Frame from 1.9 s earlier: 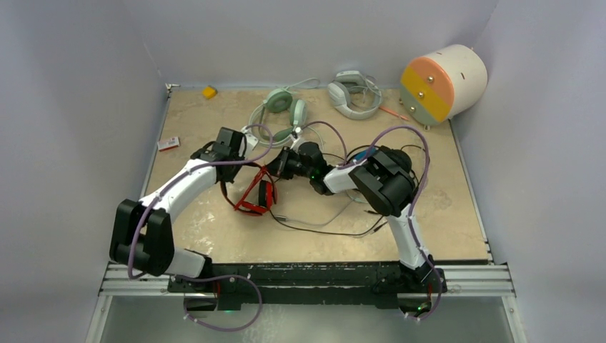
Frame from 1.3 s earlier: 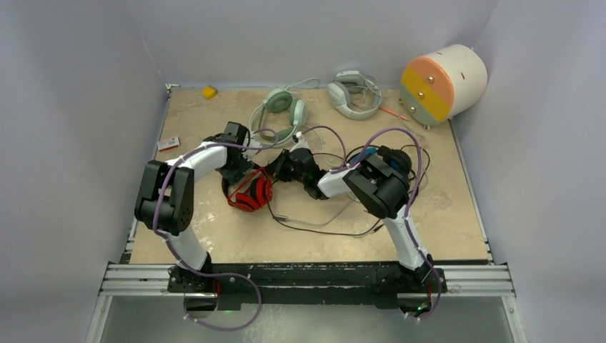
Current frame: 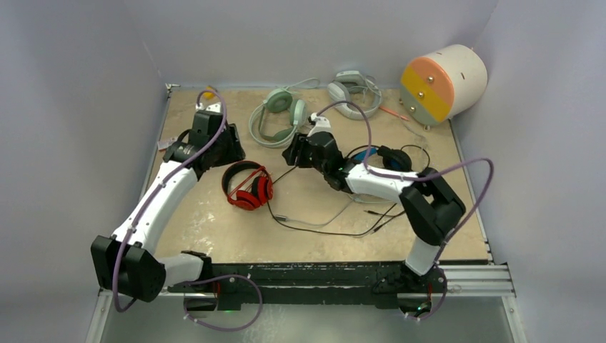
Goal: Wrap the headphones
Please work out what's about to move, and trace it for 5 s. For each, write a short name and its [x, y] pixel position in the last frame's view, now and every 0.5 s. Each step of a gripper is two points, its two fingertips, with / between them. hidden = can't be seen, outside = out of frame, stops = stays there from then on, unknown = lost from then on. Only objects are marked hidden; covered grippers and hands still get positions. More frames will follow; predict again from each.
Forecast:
red headphones: [247, 186] [247, 186] [240, 192] [233, 199] [226, 208] [219, 215] [214, 216] [205, 216] stops
robot's left gripper: [231, 158]/[244, 155] [278, 162]/[279, 162] [277, 172]/[278, 172] [238, 183]/[240, 183] [227, 187]/[230, 185] [263, 196]/[264, 196] [248, 214]/[249, 214] [241, 200]/[242, 199] [269, 190]/[287, 186] [268, 191]/[290, 191] [265, 186]/[286, 187]
robot's right gripper: [285, 153]/[297, 153] [310, 153]/[321, 151] [320, 154]/[331, 152] [323, 157]/[333, 155] [314, 166]/[326, 161] [316, 172]/[328, 167] [318, 174]/[330, 169] [324, 178]/[343, 173] [346, 173]/[369, 169] [336, 172]/[357, 166] [345, 178]/[355, 177]

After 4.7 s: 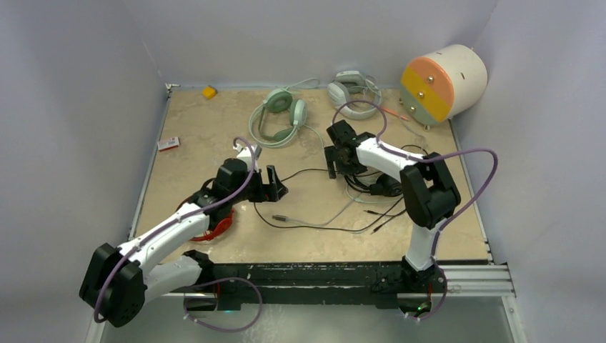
black and blue headphones: [377, 172] [385, 164] [365, 150] [326, 150] [321, 178] [303, 182] stops
robot's left gripper: [266, 189]/[287, 190] [266, 187]/[286, 188] [262, 190]/[281, 192] [246, 185]/[264, 182] [237, 191]/[256, 185] [230, 186]/[249, 178] [245, 189]/[264, 183] [220, 187]/[234, 177] [210, 188]/[224, 178] [212, 189]/[226, 179] [222, 190]/[236, 181]
robot's right gripper: [337, 176]/[357, 172] [353, 174]/[355, 174] [351, 123]/[353, 123] [294, 171]/[296, 170] [293, 186]/[294, 185] [285, 203]/[292, 193] [287, 199]/[294, 189] [264, 189]/[271, 180] [248, 186]/[255, 173] [258, 184]/[258, 183] [282, 182]/[282, 182]

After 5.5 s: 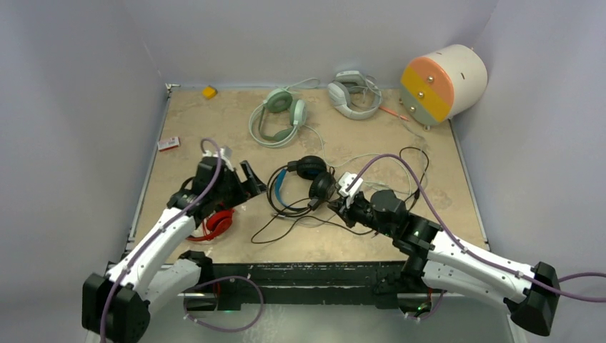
black and blue headphones: [301, 185] [301, 185] [301, 185] [301, 185] [301, 185] [302, 184] [304, 184] [304, 182] [292, 161] [284, 137] [289, 132]
robot's left gripper: [247, 198]/[267, 188] [260, 201]/[282, 194] [268, 192]/[282, 189] [266, 192]/[284, 188] [265, 193]/[285, 189] [266, 195]/[287, 190] [272, 199]/[285, 196] [274, 189]/[275, 189] [261, 159]/[262, 159] [252, 141]/[253, 141] [257, 139]/[258, 139]
robot's right gripper: [328, 203]/[328, 203] [333, 208]/[333, 207] [327, 211]/[346, 196] [318, 176]/[344, 169] [320, 175]/[340, 174] [327, 172]/[340, 174] [326, 173]/[338, 175] [328, 178]/[343, 179] [339, 182]/[357, 176] [325, 198]/[334, 186] [311, 208]/[316, 193]

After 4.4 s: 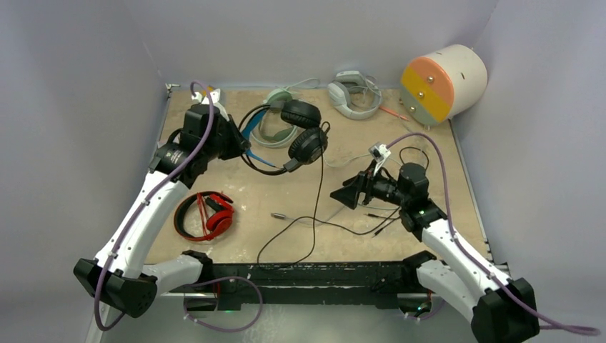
black and blue headphones: [283, 137] [288, 133] [293, 129] [290, 132] [280, 131] [290, 129] [301, 128] [300, 124] [298, 120] [298, 120] [296, 161]
robot's left gripper: [249, 144]/[250, 144] [256, 140]/[258, 139] [260, 139]/[262, 139] [258, 151]/[259, 150] [252, 151]/[253, 150] [262, 144]/[263, 143] [278, 144]/[279, 143] [277, 144]/[277, 143] [274, 136]/[275, 135] [271, 131]/[272, 131] [277, 150]/[277, 150]
robot's right gripper: [331, 193]/[342, 183] [312, 208]/[318, 193] [310, 204]/[314, 190] [289, 203]/[289, 203] [260, 223]/[262, 219] [280, 234]/[283, 230] [303, 209]/[303, 209] [284, 216]/[284, 216] [276, 232]/[276, 232] [290, 219]/[290, 219] [311, 198]/[311, 198]

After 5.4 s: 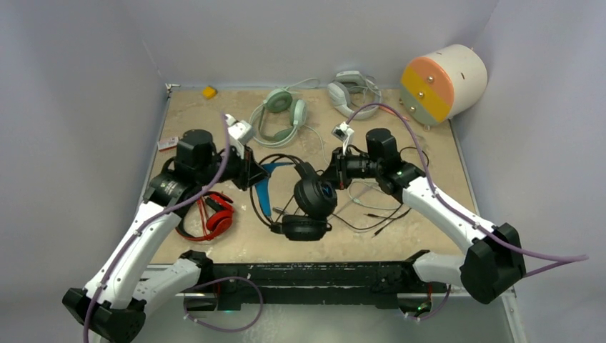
black and blue headphones: [294, 197] [284, 200] [277, 200] [277, 194] [279, 178] [282, 159] [284, 156] [284, 151] [281, 141] [280, 137] [285, 131]
robot's left gripper: [270, 174]/[271, 175] [269, 174]/[270, 175] [264, 159]/[265, 160] [263, 155]/[264, 157] [252, 151]/[254, 152] [245, 153]/[246, 153] [248, 159]/[250, 159] [253, 164]/[254, 163] [247, 157]/[249, 156] [245, 150]/[247, 149] [254, 149]/[255, 148]
robot's right gripper: [315, 183]/[315, 182] [315, 197]/[315, 197] [310, 196]/[310, 196] [301, 185]/[301, 185] [289, 185]/[290, 185] [285, 189]/[287, 189] [306, 193]/[313, 189] [331, 201]/[349, 199] [331, 199]/[356, 203] [326, 194]/[347, 198] [314, 189]/[331, 188]

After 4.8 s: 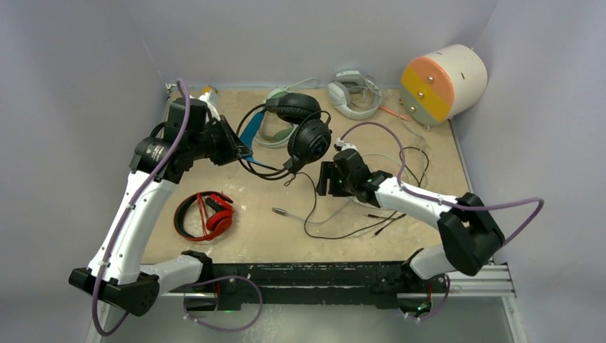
black and blue headphones: [283, 135] [289, 123] [292, 121] [295, 128] [296, 163] [299, 207] [299, 222] [295, 211] [298, 197] [303, 180] [308, 165]
robot's left gripper: [251, 152]/[252, 151] [256, 142]/[257, 141] [259, 140]/[260, 139] [262, 145]/[263, 144] [263, 169]/[264, 169] [269, 199]/[270, 199] [269, 205]/[271, 206] [262, 192]/[264, 192] [261, 179]/[262, 179] [266, 163]/[267, 164] [272, 154]/[273, 155]
robot's right gripper: [317, 189]/[335, 189] [309, 189]/[326, 184] [297, 187]/[310, 180] [294, 179]/[294, 179] [318, 170]/[318, 170] [321, 149]/[321, 149] [333, 154]/[333, 154] [349, 151]/[349, 151] [347, 158]/[347, 158] [346, 161]/[346, 161] [318, 187]/[318, 187]

